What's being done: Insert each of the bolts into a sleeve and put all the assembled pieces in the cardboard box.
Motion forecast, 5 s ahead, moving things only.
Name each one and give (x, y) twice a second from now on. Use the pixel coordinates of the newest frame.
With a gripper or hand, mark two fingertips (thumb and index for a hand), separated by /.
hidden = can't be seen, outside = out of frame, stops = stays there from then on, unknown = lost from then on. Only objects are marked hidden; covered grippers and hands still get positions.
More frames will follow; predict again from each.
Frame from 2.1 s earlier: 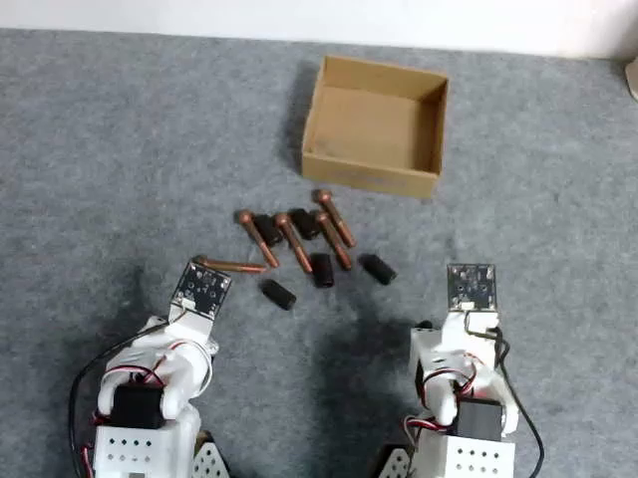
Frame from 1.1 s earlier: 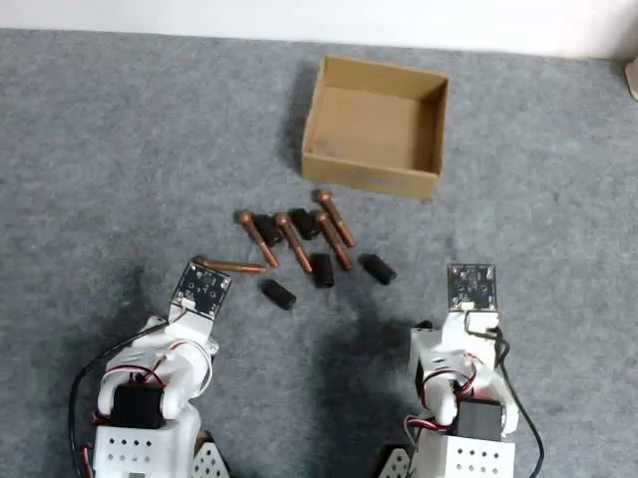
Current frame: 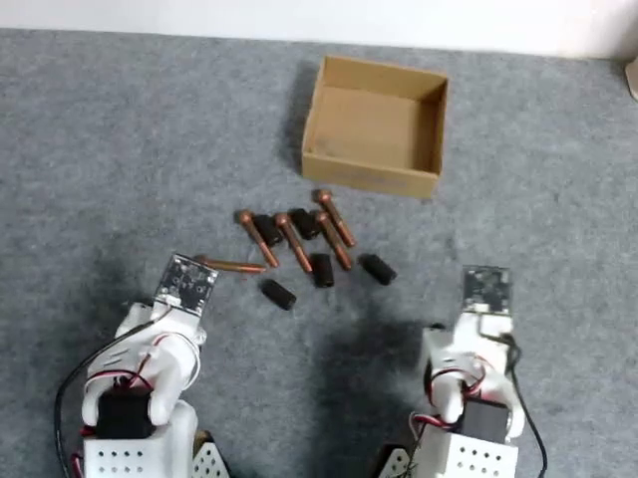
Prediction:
left gripper: (162, 319)/(170, 322) (177, 284)/(187, 286) (199, 249)/(210, 250) (199, 249)/(210, 250) (199, 248)/(210, 249) (198, 248)/(209, 249) (198, 248)/(209, 249) (200, 258)/(219, 258) (198, 261)/(223, 254) (197, 263)/(225, 249) (214, 272)/(245, 256)
right gripper: (437, 327)/(461, 330) (451, 336)/(474, 333) (406, 330)/(431, 320) (389, 313)/(414, 301) (372, 295)/(398, 282) (360, 281)/(386, 266) (367, 276)/(392, 262) stops

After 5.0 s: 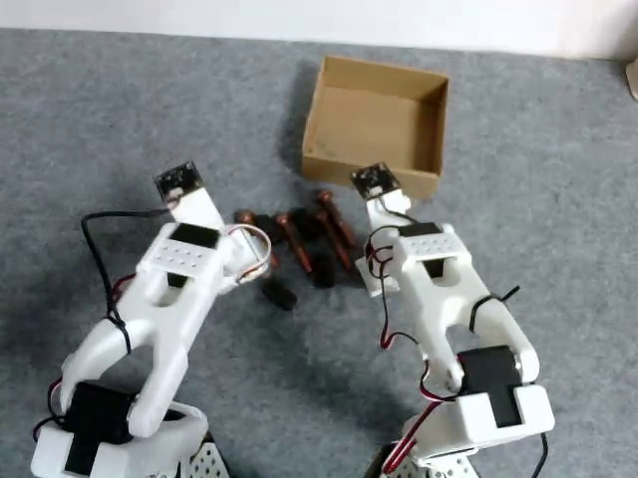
copper bolt: hidden (228, 266) (225, 271) (218, 276) (233, 237) (261, 168) (284, 171) (306, 193) (322, 212) (316, 218) (311, 222)
left gripper: (214, 272)/(245, 256) (201, 272)/(225, 249) (206, 273)/(222, 258) (207, 266)/(218, 260) (222, 223)/(238, 216) (251, 157)/(270, 145) (271, 159)/(291, 144) (289, 178)/(310, 168) (301, 201)/(328, 194) (294, 211)/(323, 205) (290, 217)/(319, 210)
right gripper: (372, 277)/(390, 265) (372, 276)/(390, 264) (372, 276)/(390, 264) (375, 273)/(393, 263) (358, 262)/(378, 251) (326, 245)/(348, 234) (320, 244)/(344, 226) stops

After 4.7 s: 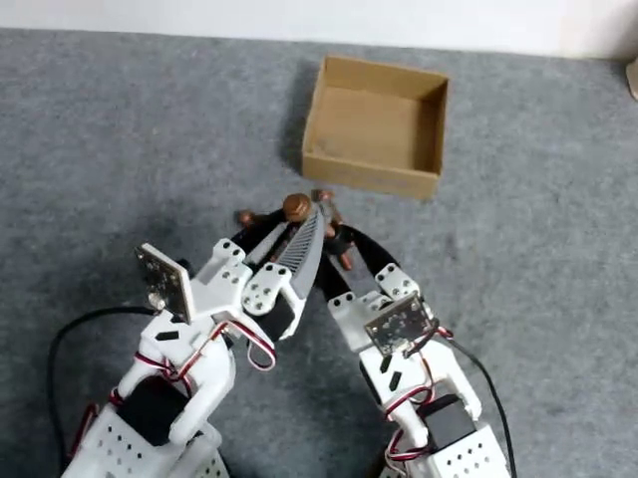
copper bolt: (310, 217) (311, 225) (322, 230) (327, 226) (330, 230) hidden hidden hidden (407, 112) hidden hidden
left gripper: (289, 212)/(319, 205) (290, 221)/(320, 213) (304, 229)/(330, 219) (314, 223)/(340, 214) (295, 231)/(372, 256) (266, 232)/(335, 258) (236, 232)/(280, 246) (206, 231)/(224, 234) (200, 231)/(213, 232) stops
right gripper: (322, 245)/(344, 226) (323, 248)/(342, 229) (323, 250)/(344, 233) (323, 248)/(346, 232) (321, 246)/(344, 228) (341, 212)/(363, 198) (367, 171)/(388, 161) (393, 130)/(414, 124) (403, 126)/(423, 121) (398, 128)/(426, 122) (389, 129)/(429, 122)
human hand: outside outside outside outside outside outside outside (558, 470)/(498, 468) (537, 470)/(475, 471) outside outside

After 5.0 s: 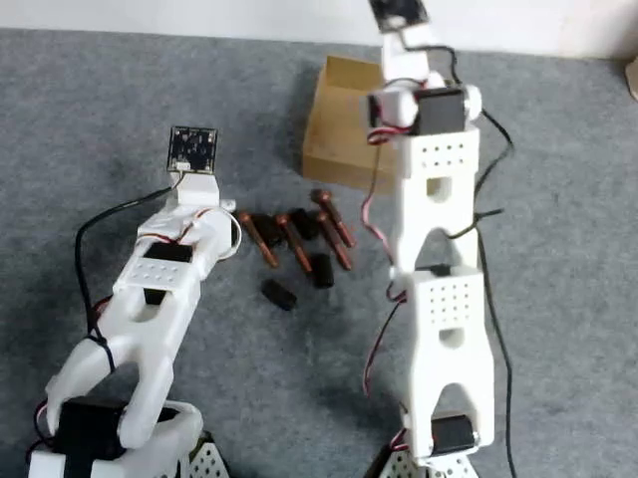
copper bolt: (333, 239) hidden hidden hidden hidden hidden hidden hidden hidden hidden (323, 252)
right gripper: (389, 129)/(429, 122) (349, 211)/(382, 198) (317, 278)/(345, 262) (311, 275)/(337, 260) (310, 271)/(336, 256) (316, 266)/(342, 252) (320, 268)/(346, 254) (322, 274)/(347, 260) (324, 279)/(349, 265) (328, 278)/(353, 265) (333, 275)/(357, 263)

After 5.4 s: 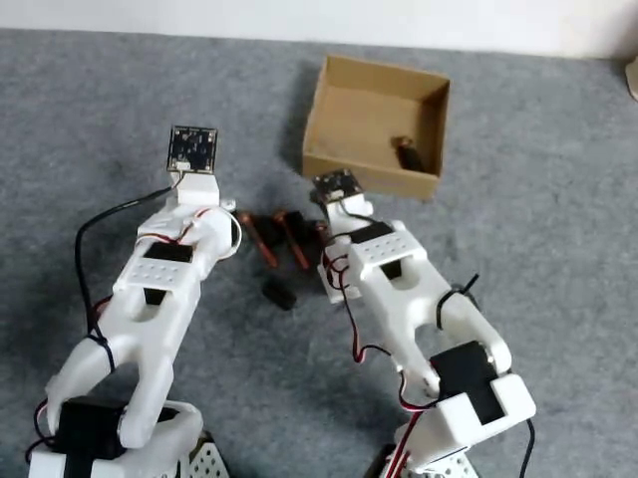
black sleeve: hidden hidden hidden hidden hidden hidden hidden (349, 268) (354, 263) (360, 264) (371, 264)
right gripper: (334, 274)/(357, 262) (334, 274)/(357, 262) (334, 274)/(357, 262) (337, 272)/(361, 261) (339, 271)/(365, 261) (338, 272)/(364, 265) (335, 272)/(362, 270) (336, 266)/(362, 268) (341, 258)/(366, 263) (348, 260)/(372, 267) (359, 259)/(383, 268)

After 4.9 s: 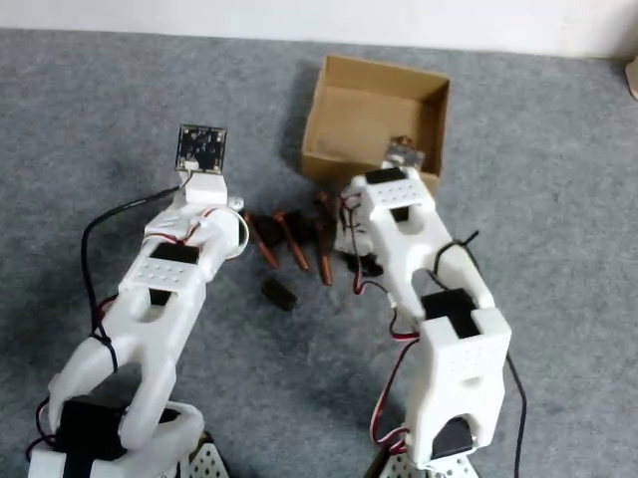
copper bolt: (257, 237) (257, 237) (257, 237) (257, 237) (257, 237) (260, 237) (277, 242) (263, 225) (260, 214) (298, 243) (304, 239)
black sleeve: (368, 264) (384, 262) (403, 257) (422, 252) (422, 250) (422, 250) (422, 216) (387, 239) (335, 275) (329, 279) (329, 279)
black sleeve: (267, 229) (267, 229) (268, 229) (269, 229) (279, 226) (283, 224) hidden hidden (284, 223) stops
left gripper: (206, 229)/(220, 230) (206, 229)/(220, 230) (221, 229)/(240, 227) (235, 229)/(259, 224) (243, 228)/(263, 223) (251, 226)/(264, 223) (269, 225)/(283, 225) (253, 210)/(269, 208) (247, 207)/(266, 199) (286, 235)/(305, 226) (292, 233)/(312, 223)
right gripper: (356, 259)/(380, 268) (373, 257)/(396, 267) (391, 252)/(415, 260) (410, 248)/(434, 254) (410, 247)/(434, 253) (410, 247)/(434, 253) (414, 216)/(436, 220) (375, 242)/(398, 238) (322, 277)/(343, 261) (314, 284)/(336, 264) (314, 284)/(336, 264)

